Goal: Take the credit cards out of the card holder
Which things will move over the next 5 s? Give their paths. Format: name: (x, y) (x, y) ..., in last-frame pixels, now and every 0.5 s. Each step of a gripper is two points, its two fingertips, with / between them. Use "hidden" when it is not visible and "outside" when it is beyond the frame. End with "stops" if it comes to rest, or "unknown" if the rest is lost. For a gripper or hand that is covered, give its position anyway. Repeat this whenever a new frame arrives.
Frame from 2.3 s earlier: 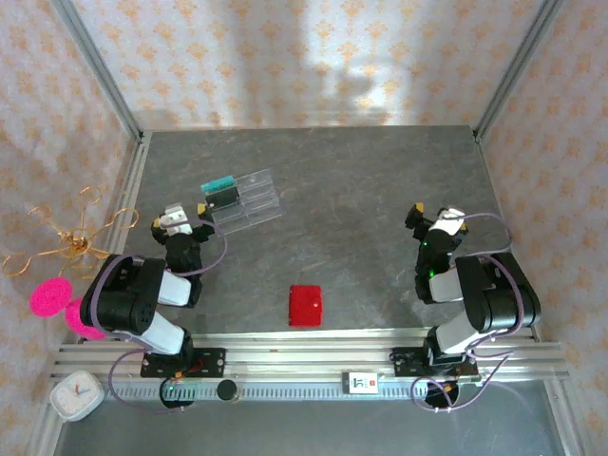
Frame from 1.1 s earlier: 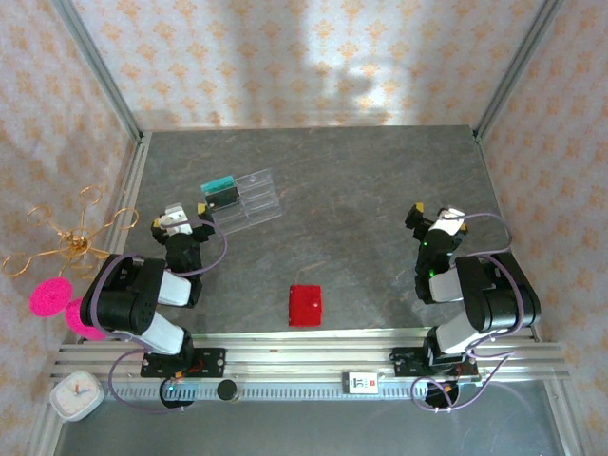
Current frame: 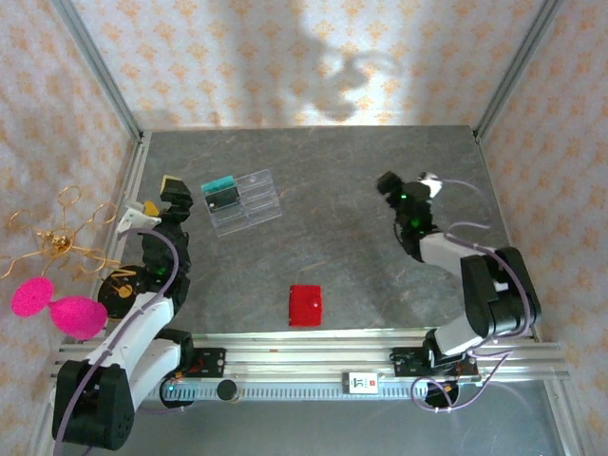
clear acrylic card stand: (242, 202) (242, 202) (242, 202) (242, 202) (248, 203) (255, 204) (275, 211) (304, 222) (310, 224) stops
teal card: (218, 185) (218, 185) (218, 185) (218, 185) (223, 186) (231, 188) (253, 193) (284, 200) (291, 201) stops
black card: (222, 199) (222, 199) (222, 199) (222, 199) (228, 200) (235, 201) (255, 206) (285, 214) (291, 216) stops
robot's left gripper: (149, 201)/(166, 178) (187, 203)/(204, 187) (228, 214)/(241, 207) (236, 221)/(253, 213) (237, 221)/(255, 213) (239, 221)/(256, 214) (242, 223)/(259, 216) (250, 227)/(267, 221) (255, 235)/(273, 230) (263, 254)/(282, 251) (257, 259)/(277, 256)
robot's right gripper: (389, 176)/(408, 193) (322, 185)/(343, 192) (280, 197)/(297, 198) (276, 203)/(288, 203) (276, 207)/(285, 207) (282, 208)/(286, 208) (318, 219)/(321, 220) (342, 236)/(346, 237) (342, 235)/(357, 240) (322, 280)/(336, 279) (311, 302)/(323, 300)

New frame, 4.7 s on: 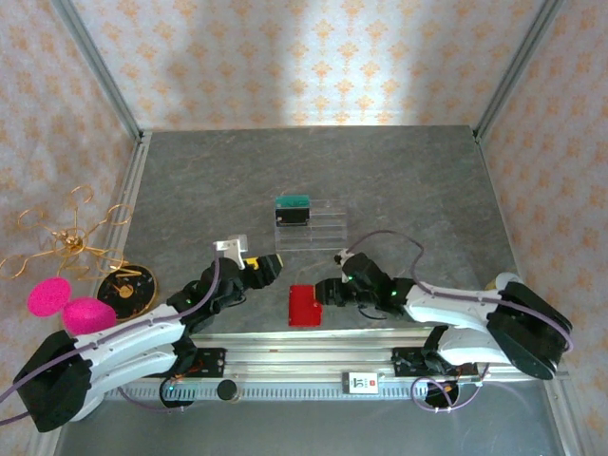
red card holder: (305, 305) (304, 305) (303, 295) (302, 256) (291, 255) (287, 247) (282, 247) (282, 249) (285, 248) stops
robot's left gripper: (259, 259)/(278, 256) (257, 259)/(277, 256) (262, 263)/(281, 262) (276, 258)/(288, 262) (283, 258)/(287, 261) (281, 250)/(281, 250) (278, 250)/(279, 250) (277, 251)/(277, 251) (278, 250)/(278, 250) (281, 251)/(282, 251) (283, 252)/(283, 252)
robot's right gripper: (316, 291)/(330, 290) (308, 302)/(318, 300) (314, 287)/(314, 287) (315, 246)/(315, 246) (302, 247)/(302, 247) (296, 235)/(311, 231) (293, 242)/(307, 238) (298, 241)/(298, 241) (321, 238)/(330, 237) (302, 245)/(320, 239) (304, 244)/(311, 241)

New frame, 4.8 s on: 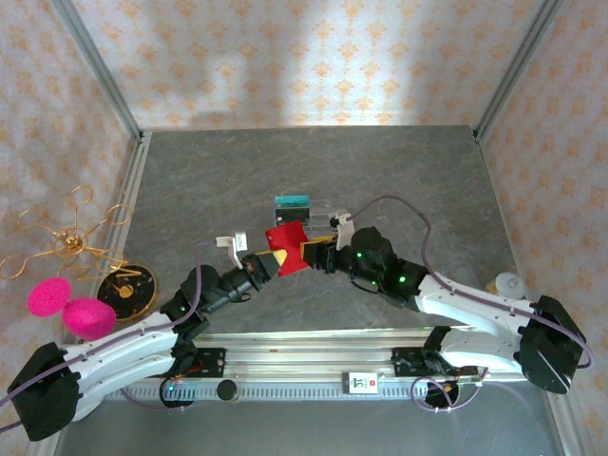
red card holder: (289, 248) (289, 250) (290, 251) (290, 251) (292, 256) (298, 273) (300, 286) (276, 292) (285, 290) (286, 290) (280, 290)
robot's left gripper: (283, 252)/(283, 252) (283, 252)/(283, 252) (283, 254)/(283, 254) (284, 255)/(284, 255) (284, 255)/(284, 255) (289, 272)/(296, 271) (275, 262)/(290, 260) (258, 256)/(277, 253) (271, 267)/(282, 266) (275, 274)/(284, 273) (276, 274)/(286, 273)
robot's right gripper: (303, 245)/(312, 241) (310, 239)/(317, 237) (308, 242)/(321, 238) (307, 246)/(315, 244) (312, 243)/(312, 243) (321, 274)/(321, 274) (315, 279)/(315, 279) (288, 273)/(288, 273) (324, 283)/(324, 283) (322, 282)/(335, 282) (309, 273)/(315, 272)

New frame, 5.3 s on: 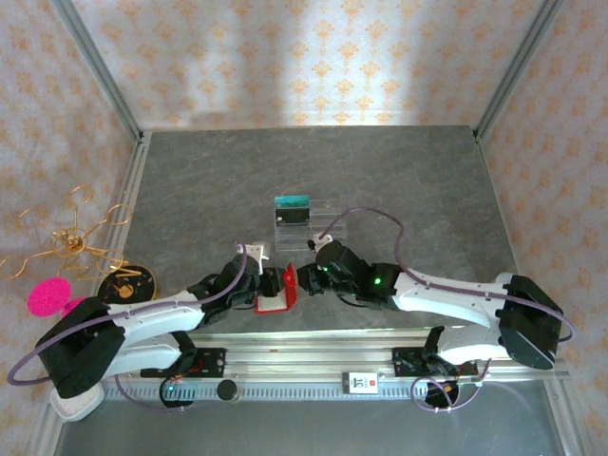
red card holder: (276, 290) (283, 290) (286, 291) (286, 290) (280, 290) (281, 290) (288, 288) (296, 286) (302, 285) (305, 285) (309, 283)
robot's left gripper: (282, 273)/(287, 273) (303, 275)/(303, 275) (305, 275)/(305, 275) (268, 269)/(281, 268) (257, 274)/(272, 271) (259, 265)/(274, 262) (257, 267)/(272, 265) (264, 282)/(270, 281) (266, 284)/(274, 283) (268, 284)/(276, 283) (281, 278)/(288, 278)
robot's right gripper: (299, 273)/(304, 271) (311, 284)/(311, 284) (316, 287)/(316, 287) (318, 290)/(319, 290) (311, 278)/(322, 275) (287, 286)/(304, 279) (306, 283)/(306, 283) (324, 284)/(324, 284) (327, 285)/(329, 285) (323, 286)/(332, 285) (326, 283)/(341, 283)

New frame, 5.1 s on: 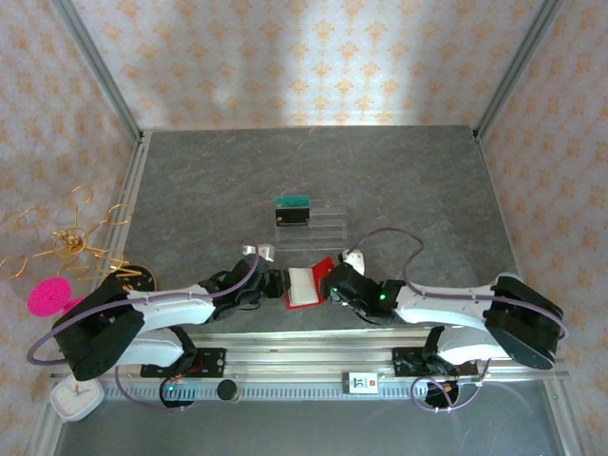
robot's left gripper: (282, 277)/(289, 277) (287, 276)/(295, 275) (288, 275)/(295, 275) (271, 273)/(285, 271) (265, 271)/(282, 269) (265, 270)/(282, 268) (264, 272)/(281, 269) (275, 281)/(283, 280) (293, 283)/(294, 283) (292, 280)/(292, 280) (293, 290)/(293, 290)
robot's right gripper: (326, 282)/(343, 282) (328, 270)/(345, 268) (300, 286)/(315, 281) (301, 291)/(320, 284) (292, 293)/(322, 282) (294, 288)/(318, 280) (299, 291)/(317, 285) (309, 286)/(310, 285) stops

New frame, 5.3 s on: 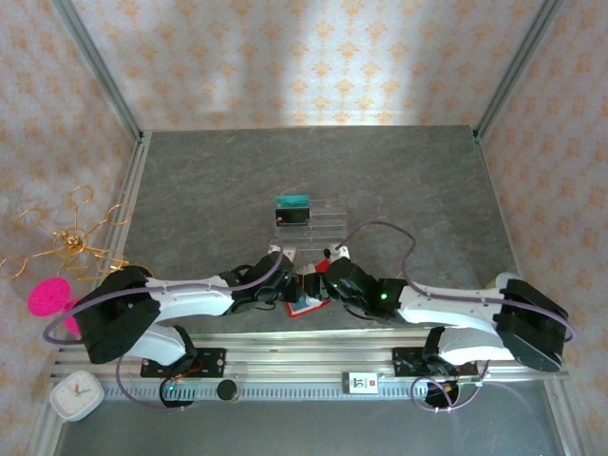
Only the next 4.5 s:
robot's left gripper: (304, 285)/(304, 285) (320, 284)/(320, 284) (317, 284)/(319, 284) (299, 293)/(299, 293) (322, 281)/(323, 282) (326, 284)/(327, 284) (302, 287)/(303, 287) (290, 290)/(290, 290) (293, 279)/(293, 279) (293, 278)/(295, 278)
robot's right gripper: (307, 278)/(321, 277) (328, 286)/(331, 286) (330, 290)/(331, 290) (337, 289)/(338, 289) (341, 283)/(342, 283) (340, 277)/(343, 277) (315, 277)/(317, 277) (308, 282)/(311, 282) (315, 282)/(318, 282) (312, 277)/(315, 278)

